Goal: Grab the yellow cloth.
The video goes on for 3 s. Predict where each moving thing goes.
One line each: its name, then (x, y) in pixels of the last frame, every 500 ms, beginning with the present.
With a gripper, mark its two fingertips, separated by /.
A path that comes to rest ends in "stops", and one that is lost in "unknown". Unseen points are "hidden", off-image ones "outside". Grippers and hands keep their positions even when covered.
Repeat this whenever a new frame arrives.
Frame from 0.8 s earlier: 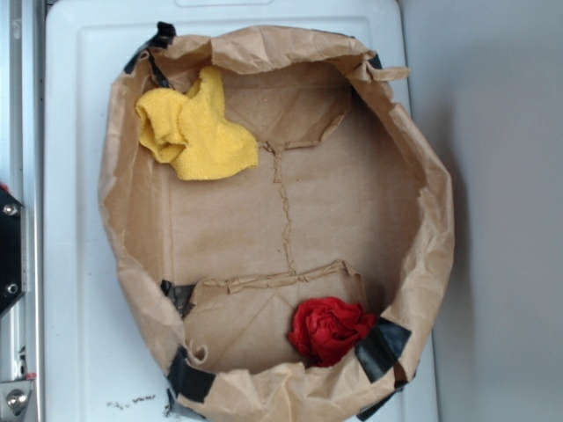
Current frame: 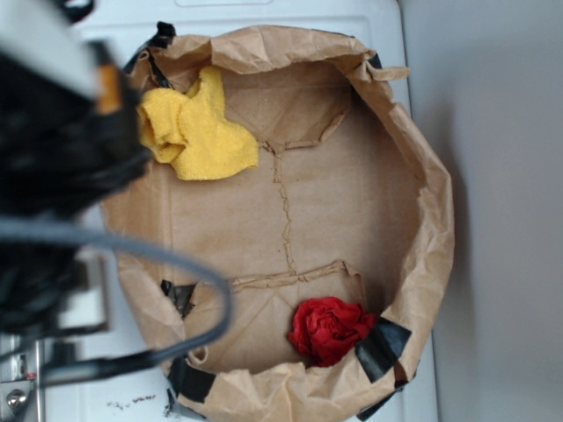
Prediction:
black robot gripper: (22, 301)/(92, 292) (198, 227)/(260, 223) (209, 217)/(271, 213) (251, 200)/(297, 195) (228, 189)/(274, 184) (205, 178)/(252, 173) (181, 167)/(229, 162)

